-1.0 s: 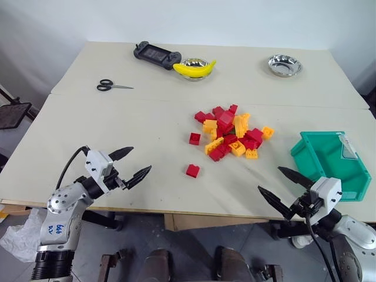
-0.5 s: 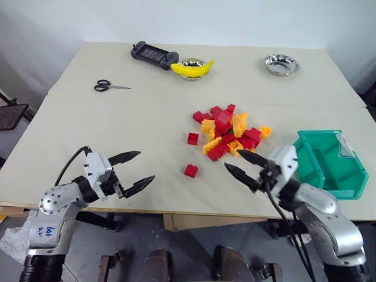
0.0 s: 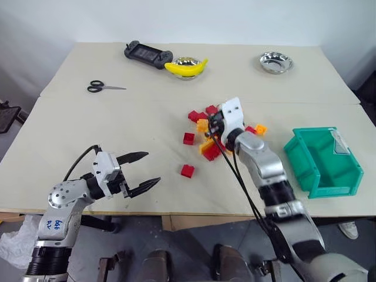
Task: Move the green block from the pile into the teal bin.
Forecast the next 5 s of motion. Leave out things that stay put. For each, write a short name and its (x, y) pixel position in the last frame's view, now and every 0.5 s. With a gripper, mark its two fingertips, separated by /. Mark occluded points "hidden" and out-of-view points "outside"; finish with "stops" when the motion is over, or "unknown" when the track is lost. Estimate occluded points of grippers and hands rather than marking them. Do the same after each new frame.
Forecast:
green block: hidden (218, 129) (209, 135) (206, 136) (205, 136) (208, 137) (207, 137) (210, 136) (210, 134) (257, 126) (335, 152)
left gripper: (149, 153)/(161, 177) (148, 146)/(162, 169) (147, 144)/(162, 165) (143, 143)/(160, 163) (143, 143)/(160, 162) (145, 143)/(162, 162) (149, 140)/(165, 160) (151, 141)/(166, 162) (155, 143)/(170, 166) (184, 133)/(198, 160) (210, 144)/(217, 174)
right gripper: (221, 120)/(209, 127) (238, 117)/(230, 125) (225, 132)/(210, 141) (213, 132)/(198, 144) (209, 131)/(198, 143) (245, 142)/(230, 158) (252, 142)/(234, 157) (218, 133)/(201, 144) (214, 129)/(204, 138) (264, 124)/(250, 130) (343, 151)/(324, 154)

